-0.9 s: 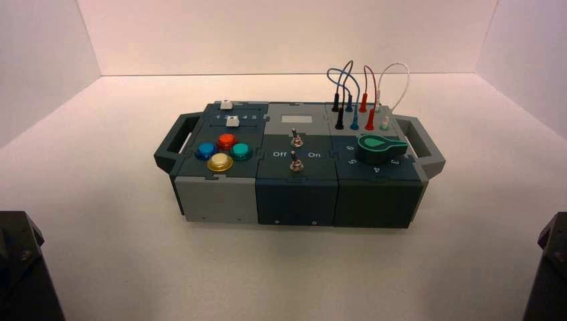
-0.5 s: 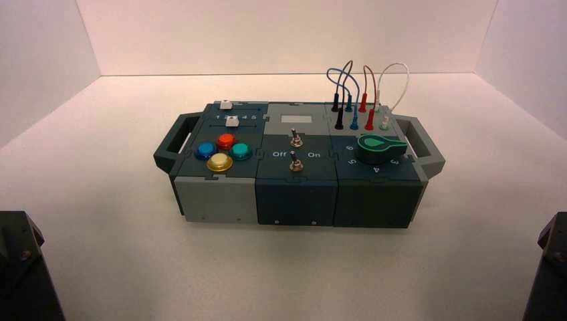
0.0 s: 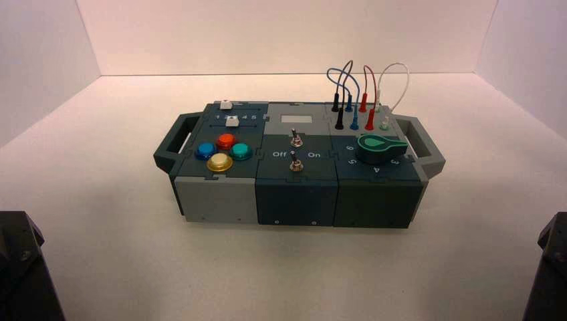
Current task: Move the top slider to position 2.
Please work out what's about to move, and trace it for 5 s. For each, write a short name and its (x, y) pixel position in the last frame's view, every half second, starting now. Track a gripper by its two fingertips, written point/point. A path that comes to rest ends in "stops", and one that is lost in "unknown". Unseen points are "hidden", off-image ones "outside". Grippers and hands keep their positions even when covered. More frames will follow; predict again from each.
robot's left gripper: outside outside (147, 21)/(147, 21) (170, 45)/(170, 45) (186, 71)/(186, 71) (205, 85)/(205, 85) (213, 93)/(213, 93) (215, 97)/(215, 97) (219, 98)/(219, 98) (222, 99)/(222, 99) (211, 96)/(211, 96)
robot's right gripper: outside outside (397, 14)/(397, 14) (359, 21)/(359, 21) (332, 42)/(332, 42) (327, 38)/(327, 38) (327, 40)/(327, 40) (327, 40)/(327, 40) (327, 40)/(327, 40) (328, 43)/(328, 43) (332, 46)/(332, 46)

